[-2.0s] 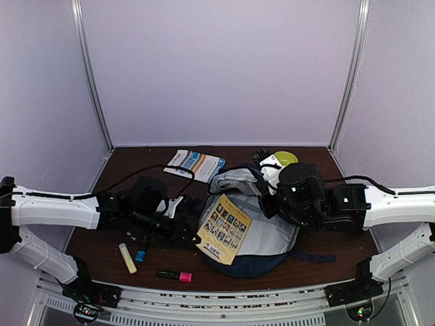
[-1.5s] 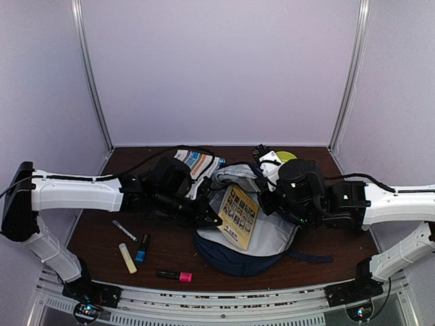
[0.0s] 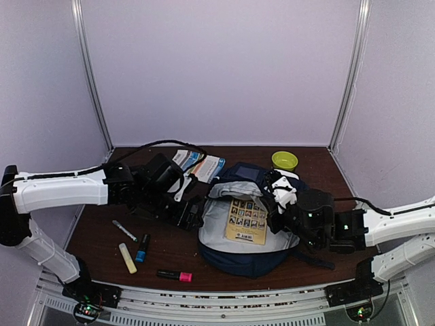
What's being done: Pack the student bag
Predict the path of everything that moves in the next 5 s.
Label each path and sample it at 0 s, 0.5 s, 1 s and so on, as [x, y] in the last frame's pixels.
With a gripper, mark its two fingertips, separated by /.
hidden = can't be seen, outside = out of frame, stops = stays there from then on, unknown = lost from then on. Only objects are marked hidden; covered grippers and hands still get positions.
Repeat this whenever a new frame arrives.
yellow paperback book: [247, 219] [252, 220] [257, 221] [257, 220] [256, 219] [256, 219] hidden hidden hidden hidden hidden
navy blue backpack: [253, 219] [257, 219] [261, 219] stops
left gripper: [203, 221]/[190, 230] [190, 190]/[183, 199] [180, 150]/[178, 162] [179, 147]/[173, 160] [177, 153]/[166, 166] [164, 139]/[160, 149] [149, 150]/[148, 160] [142, 171]/[143, 181] [143, 173]/[147, 184] [142, 153]/[146, 163] [161, 155]/[157, 165]
right gripper: [262, 198]/[265, 203] [267, 202]/[269, 207] [269, 207]/[272, 211] [267, 209]/[270, 213] [267, 208]/[270, 213] [268, 208]/[270, 213] [247, 200]/[258, 214] [208, 159]/[213, 173] [205, 141]/[210, 158] [220, 137]/[229, 160] [216, 141]/[226, 165]

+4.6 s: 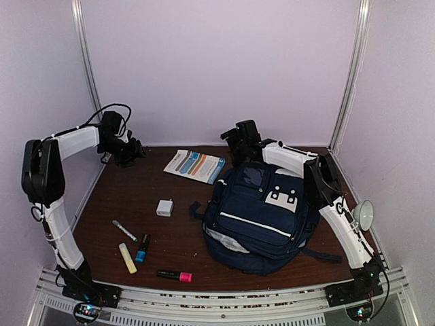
white book with colorful stripes: [194, 166] [194, 166] [203, 166] [212, 166] [218, 167] [219, 167] [221, 168] [223, 169] [226, 170] [228, 173] [227, 174]
navy blue backpack: [260, 217] [260, 217] [267, 222] [274, 228] [279, 232] stops
left gripper: [141, 147]/[145, 157] [164, 156]/[159, 166] [176, 159]/[170, 170] [189, 162]/[181, 174] [197, 160]/[188, 171] [200, 150]/[187, 160] [202, 148]/[189, 157] [203, 155]/[192, 165] [204, 161]/[196, 172] [207, 170]/[201, 177] [209, 175]/[205, 184]
right gripper: [222, 137]/[231, 160] [216, 142]/[225, 166] [220, 141]/[234, 168] [224, 141]/[243, 169] [230, 144]/[249, 169] [237, 151]/[253, 165] [242, 157]/[256, 166] [242, 161]/[258, 170] [243, 165]/[260, 174] [243, 169]/[260, 178] [243, 173]/[260, 182]

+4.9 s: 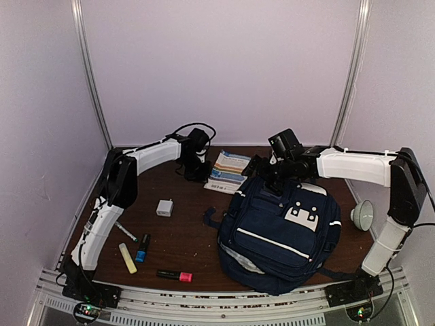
white book with colorful stripes: [229, 173] [220, 177] [218, 178] [217, 179] [218, 179] [221, 178] [223, 177] [224, 177] [225, 176] [214, 177] [207, 169]
left gripper: [210, 174]/[206, 182] [205, 179]/[201, 189] [196, 180]/[193, 190] [199, 175]/[198, 185] [204, 179]/[205, 188] [208, 182]/[208, 189] [213, 180]/[211, 187] [217, 181]/[213, 187] [218, 182]/[215, 187] [203, 181]/[200, 185] [200, 163]/[197, 167]
right gripper: [243, 174]/[260, 183] [244, 169]/[260, 179] [232, 170]/[250, 177] [222, 169]/[242, 176] [222, 169]/[240, 178] [218, 170]/[233, 180] [215, 173]/[226, 182] [216, 177]/[224, 184] [219, 180]/[224, 184] [220, 158]/[238, 167] [218, 173]/[239, 183]

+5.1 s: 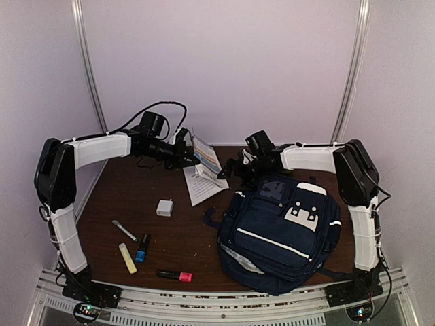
white book with colorful stripes: [206, 168] [199, 166] [194, 155] [193, 143] [194, 120] [211, 119] [203, 122] [196, 117] [190, 120] [184, 144] [177, 168]
left gripper: [200, 160]/[196, 164] [199, 156]/[195, 161] [196, 145]/[193, 149] [193, 159]/[188, 164] [186, 151]/[182, 161] [178, 129]/[177, 142] [186, 129]/[183, 138] [190, 125]/[186, 131] [187, 129]/[184, 133] [179, 153]/[176, 157] [171, 177]/[168, 180]
right gripper: [218, 176]/[239, 186] [209, 164]/[230, 181] [209, 155]/[221, 167] [206, 138]/[209, 143] [215, 118]/[217, 121] [229, 117]/[230, 120] [221, 119]/[223, 123] [216, 114]/[217, 117] [221, 125]/[223, 129] [241, 171]/[248, 178] [262, 217]/[272, 227]

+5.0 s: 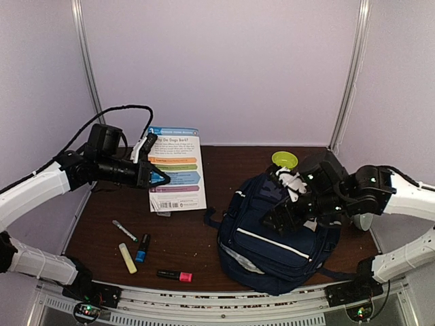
white book with colorful stripes: [177, 170] [170, 174] [168, 191] [167, 211] [179, 226] [207, 223] [222, 224] [225, 224] [226, 224] [228, 223] [232, 223]
navy blue backpack: [279, 232] [279, 232] [273, 229] [266, 227] stops
left gripper: [170, 179]/[168, 182] [164, 184]/[162, 187] [161, 200]/[159, 203] [160, 220]/[157, 223] [171, 233]/[168, 236] [201, 226]/[198, 229] [221, 218]/[218, 221] [188, 226]/[185, 236] [197, 235]/[194, 243] [201, 239]/[199, 246] [204, 236]/[200, 244]
right gripper: [263, 220]/[274, 230] [253, 254]/[265, 263] [244, 233]/[253, 241] [234, 198]/[240, 204] [228, 181]/[232, 186] [229, 177]/[233, 182] [234, 173]/[238, 178] [231, 172]/[235, 177] [228, 176]/[232, 182] stops

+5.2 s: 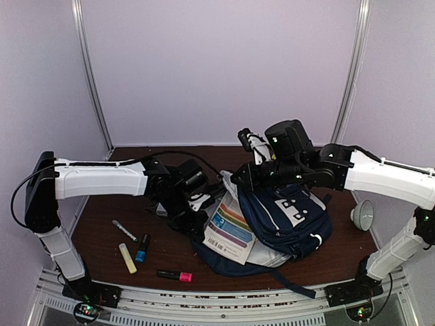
white book with colorful stripes: [234, 223] [245, 213] [257, 210] [257, 218] [258, 219] [258, 220] hidden hidden hidden hidden hidden
navy blue backpack: [264, 225] [264, 221] [269, 219] [271, 222] [271, 223] [271, 224] [271, 225] [271, 225] [271, 225] [260, 227] [245, 228]
left gripper: [205, 233]/[202, 241] [215, 211]/[209, 218] [226, 208]/[222, 215] [219, 206]/[209, 214] [172, 198]/[164, 210] [175, 209]/[165, 223] [191, 207]/[182, 218] [216, 205]/[210, 213] [217, 219]/[213, 225] [217, 251]/[211, 257] [226, 268]/[220, 274]
right gripper: [231, 177]/[235, 183] [237, 177]/[241, 182] [239, 177]/[243, 182] [242, 178]/[246, 183] [247, 177]/[251, 183] [238, 192]/[244, 199] [241, 213]/[252, 227] [281, 209]/[285, 222] [268, 209]/[270, 222] [247, 203]/[251, 216] [229, 200]/[235, 212]

